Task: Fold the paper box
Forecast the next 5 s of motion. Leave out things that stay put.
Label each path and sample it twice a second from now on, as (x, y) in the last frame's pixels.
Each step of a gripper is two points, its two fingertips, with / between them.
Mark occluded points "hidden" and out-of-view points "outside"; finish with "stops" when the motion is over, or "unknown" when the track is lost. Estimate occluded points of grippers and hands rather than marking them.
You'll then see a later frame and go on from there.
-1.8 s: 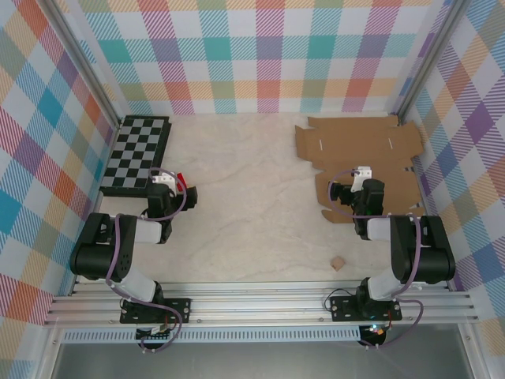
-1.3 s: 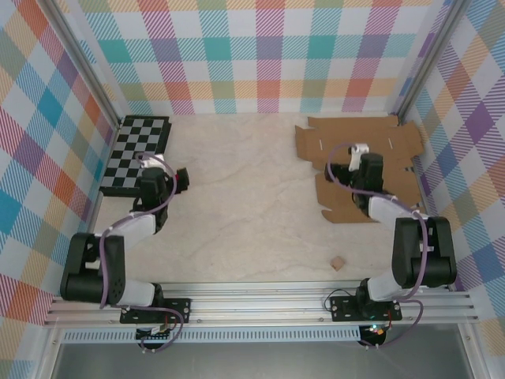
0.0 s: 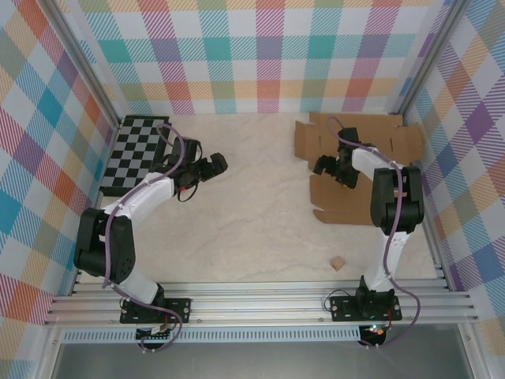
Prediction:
brown cardboard box: (359, 164) (331, 179) (317, 187) (307, 192) (302, 194) (301, 194) (294, 187) (279, 171) (269, 178) (267, 184) (280, 191)
robot's left gripper: (200, 176)/(222, 165) (204, 179)/(226, 168) (205, 173)/(228, 164) (224, 162)/(244, 156) (237, 158)/(252, 153) (249, 157)/(251, 156) (243, 149)/(243, 149) (229, 117)/(229, 117) (227, 121)/(227, 122) (225, 123)/(226, 123) (205, 126)/(221, 134)
robot's right gripper: (318, 173)/(341, 183) (285, 189)/(310, 193) (257, 210)/(282, 208) (268, 177)/(294, 173) (292, 170)/(319, 167) (290, 169)/(315, 163) (290, 147)/(308, 133) (286, 120)/(296, 102) (294, 133)/(297, 126) (296, 136)/(296, 136) (300, 141)/(300, 141)

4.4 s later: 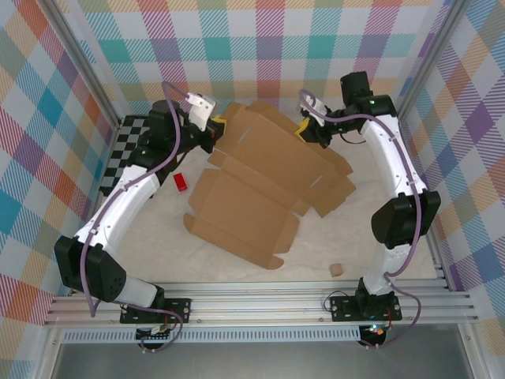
brown cardboard box: (264, 182) (279, 192) (283, 189) (285, 190) (284, 193) (286, 206) (290, 215) (290, 218) stops
small wooden block: (336, 270) (336, 270) (336, 270) (336, 270) (336, 270) (336, 270) (342, 273) (345, 274) stops
robot's left gripper: (225, 121)/(226, 122) (203, 129)/(219, 137) (225, 113)/(236, 114) (238, 119)/(251, 114) (250, 132)/(262, 127) (253, 149)/(263, 144) (248, 170)/(257, 166) (232, 171)/(246, 163) (242, 171)/(255, 163) (248, 177)/(253, 173) (241, 179)/(251, 174)
robot's right gripper: (296, 134)/(296, 134) (299, 142)/(299, 142) (298, 139)/(298, 139) (296, 140)/(296, 140) (293, 140)/(293, 140) (289, 156)/(289, 156) (286, 167)/(286, 167) (287, 168)/(287, 168) (285, 171)/(285, 171) stops

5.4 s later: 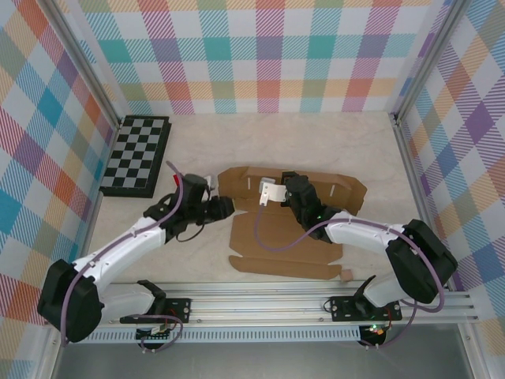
robot's left gripper: (225, 208)/(233, 206) (229, 208)/(239, 204) (233, 208)/(244, 206) (249, 201)/(258, 200) (251, 207)/(260, 206) (240, 199)/(252, 201) (193, 178)/(206, 178) (202, 171)/(212, 176) (219, 177)/(227, 183) (233, 186)/(240, 193) (237, 185)/(245, 192)

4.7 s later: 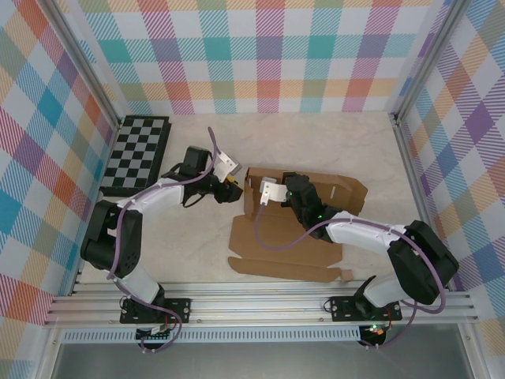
brown cardboard box: (293, 223) (293, 223) (295, 225) (298, 229) (298, 232) (297, 232) (298, 233) (296, 234) (290, 229) (286, 224) (286, 223)
small wooden block: (346, 275) (346, 275) (347, 278) (347, 286) stops
robot's left gripper: (238, 185)/(244, 192) (240, 185)/(249, 192) (237, 184)/(247, 191) (237, 186)/(250, 194) (238, 188)/(253, 197) (238, 192)/(253, 201) (242, 189)/(258, 197) (251, 188)/(254, 189) (247, 182)/(249, 182) (249, 176)/(251, 176) (245, 180)/(252, 183)
robot's right gripper: (284, 175)/(284, 175) (284, 176)/(284, 176) (284, 176)/(284, 176) (288, 181)/(288, 181) (288, 184)/(288, 184) (288, 184)/(288, 184) (288, 185)/(288, 185) (288, 186)/(288, 186) (296, 191)/(300, 181) (292, 166)/(303, 158) (285, 176)/(296, 169)

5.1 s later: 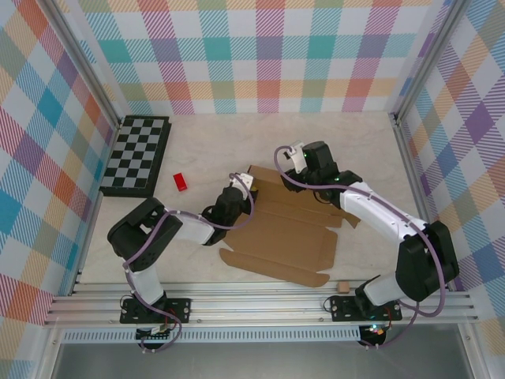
brown cardboard box: (286, 223) (285, 222) (283, 222) (282, 222) (281, 222) (277, 219) (272, 214) stops
robot's left gripper: (242, 183)/(253, 187) (240, 184)/(249, 187) (244, 185)/(251, 186) (232, 178)/(247, 183) (248, 170)/(252, 172) (233, 172)/(235, 173) (226, 173)/(228, 174) stops
robot's right gripper: (285, 176)/(296, 169) (285, 176)/(296, 170) (286, 178)/(297, 172) (286, 178)/(298, 171) (285, 179)/(297, 173) (297, 172)/(315, 166) (306, 172)/(324, 174) (300, 176)/(312, 179) (300, 176)/(310, 179) (312, 177)/(326, 182) (316, 195)/(327, 199)

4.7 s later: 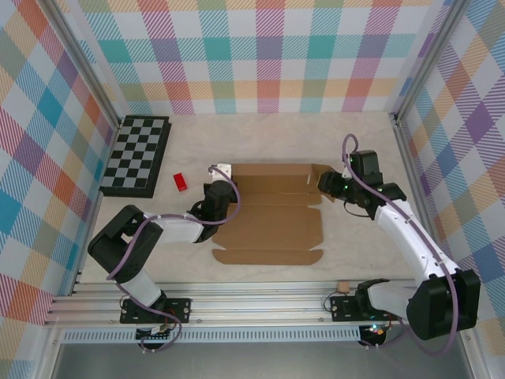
robot's right gripper: (321, 182)/(333, 186) (315, 191)/(326, 195) (315, 194)/(325, 200) (308, 204)/(319, 206) (312, 188)/(323, 191) (308, 189)/(317, 192) (297, 186)/(306, 188) (291, 187)/(299, 190) (295, 182)/(307, 186) (354, 154)/(370, 156) (344, 167)/(357, 162)

